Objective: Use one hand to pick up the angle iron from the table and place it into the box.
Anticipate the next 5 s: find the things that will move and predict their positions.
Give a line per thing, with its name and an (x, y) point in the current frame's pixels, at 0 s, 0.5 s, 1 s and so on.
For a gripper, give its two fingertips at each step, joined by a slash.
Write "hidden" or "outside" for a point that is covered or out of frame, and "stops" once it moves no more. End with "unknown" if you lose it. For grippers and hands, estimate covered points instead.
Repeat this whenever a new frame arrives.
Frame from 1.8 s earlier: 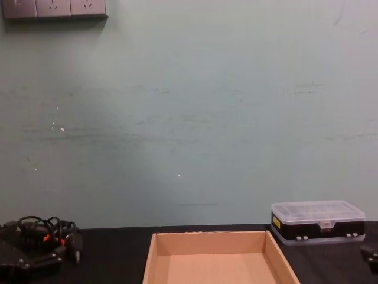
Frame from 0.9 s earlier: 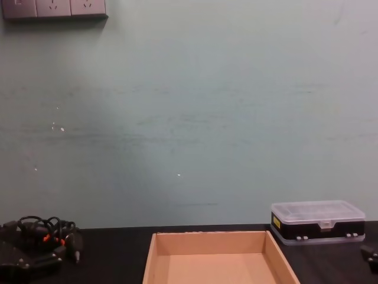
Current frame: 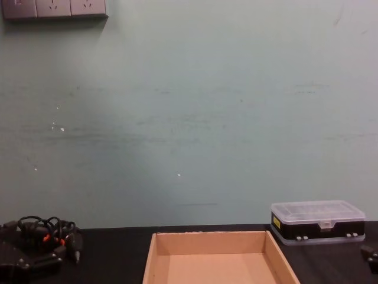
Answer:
robot's right gripper: (365, 252)/outside (366, 243)/outside (363, 235)/outside outside outside outside outside outside outside outside outside

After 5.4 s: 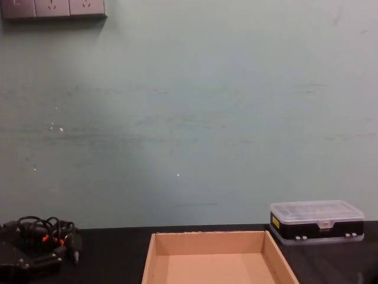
silver angle bracket: hidden (295, 244) (267, 252) (251, 273) (250, 283) stops
robot's right gripper: outside (290, 230)/(291, 226) (258, 243)/(260, 240) (244, 269)/(245, 265) (244, 274)/(251, 260) (247, 240)/(264, 208) (270, 283)/(272, 229) outside outside outside outside

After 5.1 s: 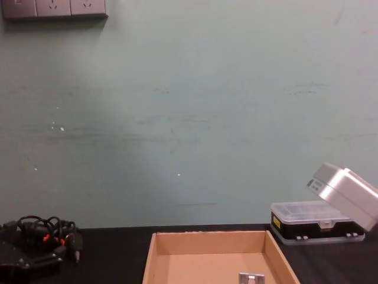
silver angle bracket: hidden hidden hidden hidden (231, 260) (216, 265) (199, 272) (194, 280) (193, 283) stops
robot's right gripper: outside outside outside outside (218, 260)/(224, 239) (191, 261)/(199, 242) (181, 270)/(189, 252) (181, 281)/(189, 263) outside/(194, 254) (190, 248)/(213, 209) (221, 246)/(253, 209)

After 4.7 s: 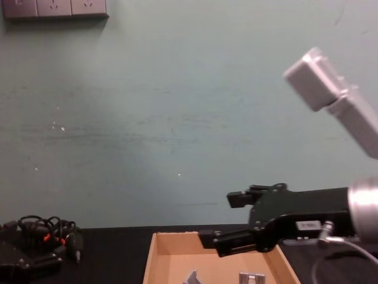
robot's right gripper: (205, 240)/(232, 201) (231, 265)/(268, 231) outside outside outside outside outside outside outside (251, 243)/(267, 229) (240, 223)/(256, 213)

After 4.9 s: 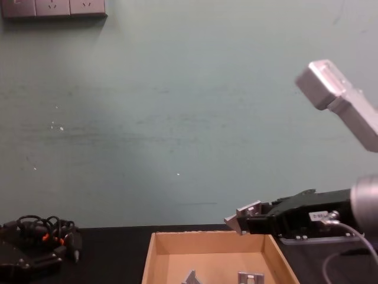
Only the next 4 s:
silver angle bracket: (245, 218) (226, 233) (216, 249) (217, 260) (219, 265) (221, 270) stops
robot's right gripper: (244, 222)/(259, 212) (223, 236)/(238, 226) (212, 252)/(226, 243) (214, 264)/(228, 254) (209, 264)/(233, 246) (217, 235)/(250, 208) (292, 223)/(332, 194) (340, 246)/outside (337, 244)/outside

